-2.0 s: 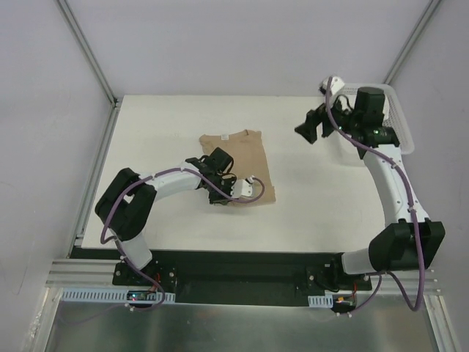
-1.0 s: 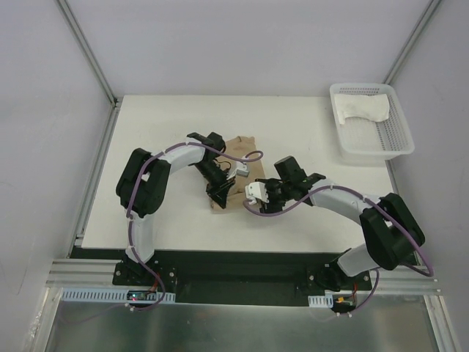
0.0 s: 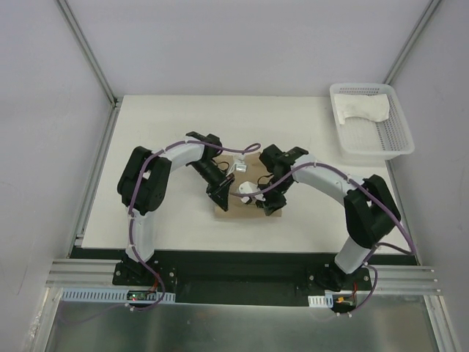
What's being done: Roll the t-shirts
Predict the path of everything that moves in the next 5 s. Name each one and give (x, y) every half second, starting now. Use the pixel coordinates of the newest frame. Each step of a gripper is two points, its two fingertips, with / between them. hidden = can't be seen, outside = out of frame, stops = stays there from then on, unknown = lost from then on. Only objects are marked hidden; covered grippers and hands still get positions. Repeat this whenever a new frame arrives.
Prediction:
tan t-shirt: (246, 186) (246, 192) (245, 192) (247, 191) (248, 189) (252, 188) (251, 185) (250, 194) (247, 200) stops
robot's left gripper: (227, 208)/(227, 209) (225, 212)/(225, 212) (220, 203)/(221, 204) (210, 188)/(211, 199) (226, 207)/(222, 220) (226, 203)/(220, 216) (226, 205)/(226, 207) (229, 219)/(229, 221) (227, 226)/(227, 227) (227, 225)/(227, 226) (225, 221)/(225, 221)
robot's right gripper: (267, 214)/(266, 212) (265, 218)/(264, 216) (263, 217)/(262, 216) (261, 216)/(261, 215) (261, 216)/(261, 215) (261, 216)/(261, 215) (264, 208)/(265, 206) (297, 199)/(300, 190) (275, 229)/(272, 214) (268, 232)/(264, 213) (267, 222)/(266, 219)

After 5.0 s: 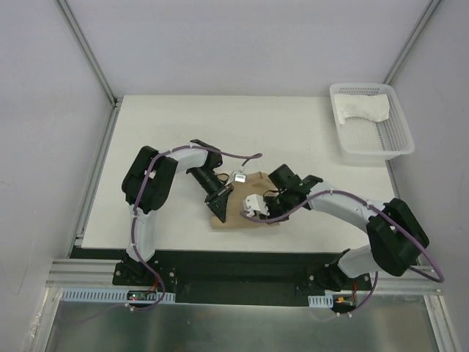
tan t-shirt: (248, 202) (249, 210) (250, 207) (250, 204) (252, 203) (254, 203) (257, 203) (259, 202) (258, 203) (256, 208) (252, 213)
robot's left gripper: (225, 221)/(225, 221) (227, 220)/(227, 220) (218, 199)/(220, 199) (220, 202)/(219, 212) (228, 210)/(225, 221) (235, 204)/(227, 228) (235, 206)/(233, 209) (236, 209)/(235, 212) (239, 213)/(238, 216) (237, 218)/(237, 221) (235, 226)/(235, 228)
robot's right gripper: (267, 222)/(266, 219) (271, 229)/(270, 228) (268, 222)/(268, 222) (269, 217)/(269, 217) (268, 216)/(269, 217) (268, 216)/(269, 216) (268, 215)/(269, 216) (302, 165)/(309, 155) (307, 141)/(324, 123) (287, 233)/(287, 205) (279, 232)/(276, 210)

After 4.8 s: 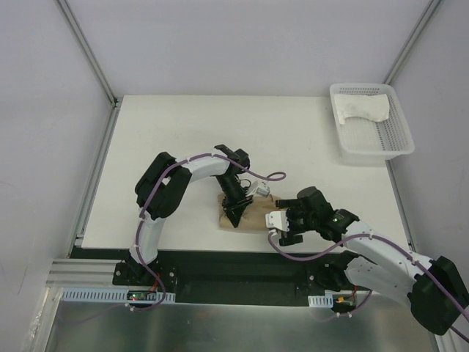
robot's left gripper: (235, 225)/(235, 227) (233, 225)/(233, 227) (228, 228)/(228, 230) (223, 224)/(224, 225) (217, 212)/(221, 213) (201, 149)/(216, 172) (228, 203)/(224, 230) (234, 211)/(227, 233) (234, 211)/(230, 223) (236, 211)/(235, 213) (236, 217)/(236, 218)
robot's right gripper: (281, 234)/(278, 210) (277, 232)/(274, 214) (274, 227)/(273, 223) (271, 224)/(270, 222) (268, 220)/(268, 220) (269, 218)/(270, 219) (269, 219)/(270, 219) (269, 218)/(270, 219) (269, 218)/(270, 219) (276, 196)/(280, 198) (292, 214)/(300, 189)

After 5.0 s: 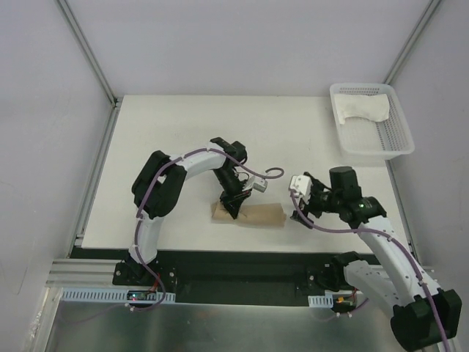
robot's left gripper: (236, 217)/(236, 219) (234, 222)/(234, 223) (231, 219)/(231, 220) (223, 204)/(225, 207) (214, 195)/(218, 207) (234, 198)/(232, 216) (236, 203)/(235, 211) (241, 202)/(240, 209) (240, 200)/(239, 211) (226, 191)/(227, 205) (205, 185)/(210, 202)
robot's right gripper: (291, 217)/(297, 192) (276, 233)/(273, 208) (265, 223)/(262, 212) (264, 218)/(262, 212) (264, 213)/(264, 210) (264, 214)/(265, 212) (265, 213)/(266, 211) (289, 171)/(299, 160) (281, 162)/(294, 147) (256, 207)/(260, 189) (242, 215)/(242, 197)

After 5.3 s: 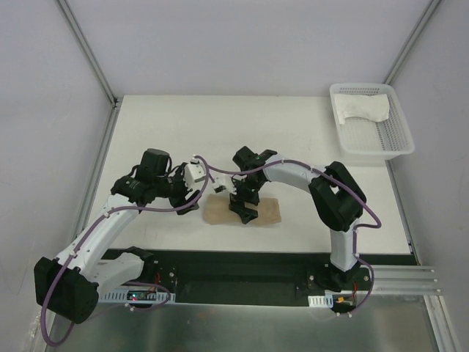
tan t-shirt: (242, 210) (241, 209) (253, 204) (324, 140) (359, 114) (366, 116) (365, 121) (365, 122) (364, 133) (351, 145) (346, 140)
white plastic basket: (371, 122) (371, 122) (371, 122) (371, 122) (371, 122) (371, 122) (371, 122) (371, 122) (367, 125) (351, 137) (348, 141)
rolled white t-shirt: (361, 107) (361, 107) (361, 107) hidden hidden (361, 107) (361, 107) (361, 107) (358, 110) (343, 120) (339, 123)
robot's left gripper: (191, 189)/(199, 206) (185, 186)/(193, 203) (184, 182)/(193, 199) (187, 169)/(195, 187) (185, 177)/(192, 194) (182, 180)/(189, 196) (182, 180)/(188, 196) (183, 176)/(189, 191) (183, 176)/(189, 191) (184, 181)/(190, 196) (184, 180)/(190, 195)
robot's right gripper: (244, 223)/(242, 205) (240, 218)/(238, 205) (244, 212)/(243, 206) (321, 128)/(321, 121) (370, 110)/(372, 104) (365, 112)/(366, 106) (363, 122)/(365, 116) (360, 121)/(361, 115) (355, 132)/(357, 127) (338, 151)/(339, 145) (350, 121)/(351, 115)

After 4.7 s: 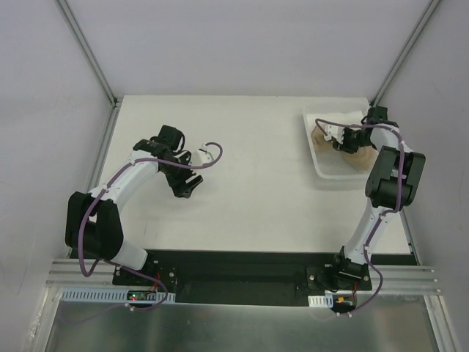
tan t-shirt: (344, 148) (347, 136) (350, 132) (355, 136) (356, 166) (343, 173) (341, 173) (339, 173) stops
white plastic basket: (344, 143) (350, 140) (354, 139) (355, 139) (353, 154) (340, 176) stops
rolled white t-shirt: (336, 125) (340, 122) (342, 120) (344, 122) (345, 137) (335, 154) stops
robot's left gripper: (184, 181)/(190, 196) (184, 180)/(190, 195) (185, 180)/(191, 195) (186, 179)/(192, 194) (189, 179)/(195, 194) (190, 180)/(197, 195) (191, 180)/(198, 194) (191, 178)/(198, 193) (190, 179)/(197, 194) (192, 176)/(198, 191) (196, 170)/(202, 186)
robot's right gripper: (336, 148)/(337, 142) (348, 121)/(349, 115) (343, 132)/(344, 126) (354, 134)/(355, 128) (350, 171)/(351, 165) (338, 175)/(338, 168) (337, 172)/(337, 166) (331, 176)/(330, 170) (329, 181)/(329, 175) (341, 182)/(341, 158) (344, 161)/(347, 152)

